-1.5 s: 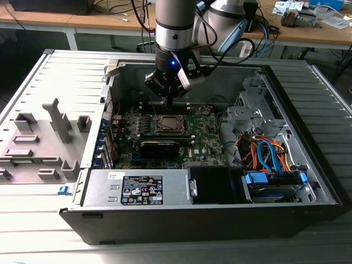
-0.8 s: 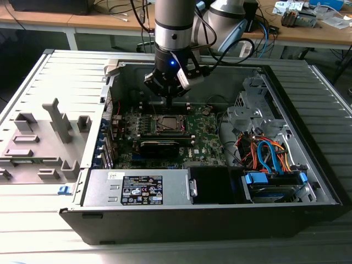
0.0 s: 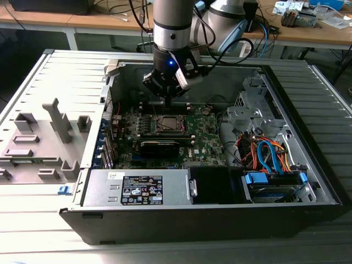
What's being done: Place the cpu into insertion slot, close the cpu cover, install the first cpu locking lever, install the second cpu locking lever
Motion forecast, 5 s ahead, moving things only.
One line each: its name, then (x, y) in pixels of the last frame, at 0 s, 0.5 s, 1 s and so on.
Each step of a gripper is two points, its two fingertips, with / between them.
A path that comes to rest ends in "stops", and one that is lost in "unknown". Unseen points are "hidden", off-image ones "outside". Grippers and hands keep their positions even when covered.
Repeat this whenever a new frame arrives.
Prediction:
gripper: (168, 107)/(168, 107) (167, 107)/(167, 107) (167, 107)/(167, 107) (166, 107)/(166, 107) (165, 106)/(165, 106) (164, 106)/(164, 106) (163, 106)/(163, 106) (162, 106)/(161, 106) (160, 107)/(160, 107) (158, 107)/(158, 107) (156, 107)/(156, 107)

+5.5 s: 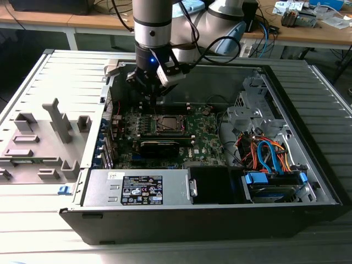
gripper: (154, 107)/(154, 107) (152, 107)/(152, 107) (151, 107)/(151, 107) (151, 107)/(150, 107) (150, 107)/(150, 107) (149, 106)/(148, 106) (148, 106)/(147, 106) (146, 106)/(146, 106) (145, 106)/(145, 106) stops

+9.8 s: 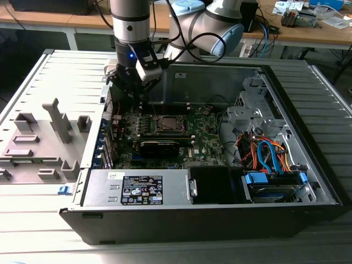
gripper: (137, 105)/(137, 105) (138, 104)/(137, 104) (138, 103)/(138, 103) (139, 102)/(139, 102) (147, 103)/(147, 103) (148, 103)/(148, 103) (150, 103)/(150, 103) (152, 103)/(151, 103) (153, 103)/(153, 103) stops

